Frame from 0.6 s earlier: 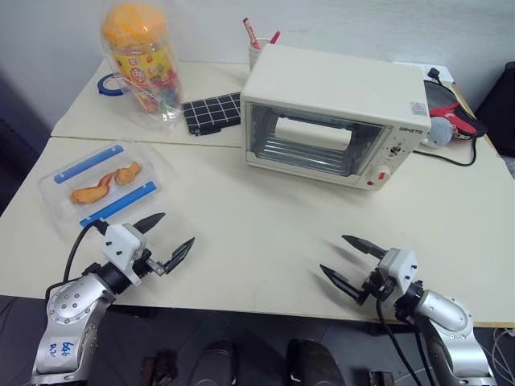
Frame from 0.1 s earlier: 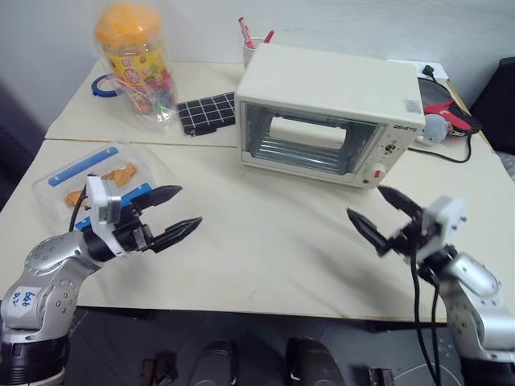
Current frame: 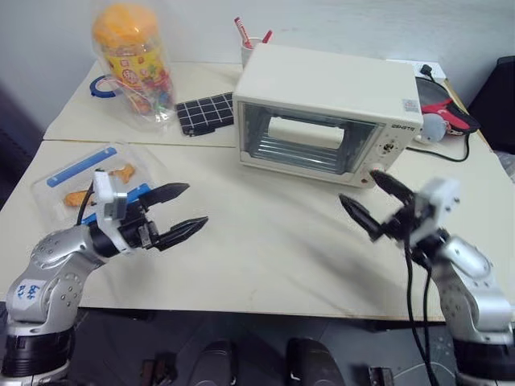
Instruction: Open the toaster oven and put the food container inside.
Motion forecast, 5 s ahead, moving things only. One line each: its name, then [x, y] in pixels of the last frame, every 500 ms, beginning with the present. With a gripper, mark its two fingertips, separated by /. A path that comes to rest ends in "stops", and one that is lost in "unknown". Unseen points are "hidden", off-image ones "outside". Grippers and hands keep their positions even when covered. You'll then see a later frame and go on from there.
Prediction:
clear food container with blue latches: [94, 187] [94, 187] [94, 187] [91, 190] [89, 192] [87, 193] [90, 191] [85, 194] [79, 197] [120, 197] [249, 194]
glass oven door with white handle: [305, 142] [302, 156] [299, 176] [294, 186] [289, 197] [286, 203] [288, 203] [284, 203] [280, 203] [282, 203] [286, 203]
left gripper: [190, 185]/[208, 217] [193, 171]/[211, 198] [196, 146]/[210, 162] [207, 165]/[220, 180] [218, 183]/[230, 198] [191, 193]/[207, 211] outside [17, 202]/[18, 208] [57, 213]/[57, 218] [85, 203]/[82, 211] [206, 182]/[200, 189]
right gripper: [370, 171]/[339, 195] [347, 182]/[320, 211] [329, 199]/[305, 233] [345, 196]/[319, 230] [361, 192]/[333, 227] [345, 186]/[319, 224] [310, 189]/[291, 232] [288, 192]/[273, 237] [291, 196]/[274, 239] [307, 205]/[288, 244] [353, 226]/[328, 261]

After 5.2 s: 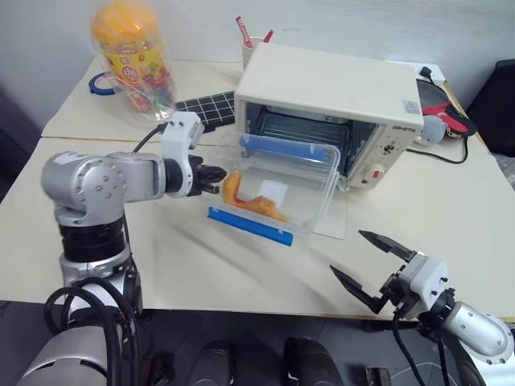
clear food container with blue latches: [275, 187] [292, 184] [289, 185] [293, 186] [299, 169] [304, 146] [303, 139] [301, 141] [297, 141] stops
glass oven door with white handle: [289, 204] [291, 204] [288, 204] [291, 204] [291, 204] [291, 204] [289, 203] [287, 203] [298, 153] [300, 140] [299, 139]
left gripper: [226, 173]/[221, 182] [245, 170]/[242, 179] [220, 154]/[236, 166] [192, 205]/[196, 215] [242, 192]/[243, 198] [267, 160]/[267, 164] [232, 176]/[233, 181] [189, 203]/[197, 229] [182, 198]/[196, 231] [175, 206]/[192, 239] [170, 213]/[189, 246]
right gripper: [358, 231]/[330, 265] [381, 229]/[344, 261] [385, 226]/[348, 257] [323, 253]/[314, 267] [322, 211]/[317, 218] [326, 174]/[324, 178] [353, 195]/[351, 198] [352, 226]/[351, 229] [361, 175]/[359, 178] [357, 194]/[349, 212] [352, 218]/[339, 247]

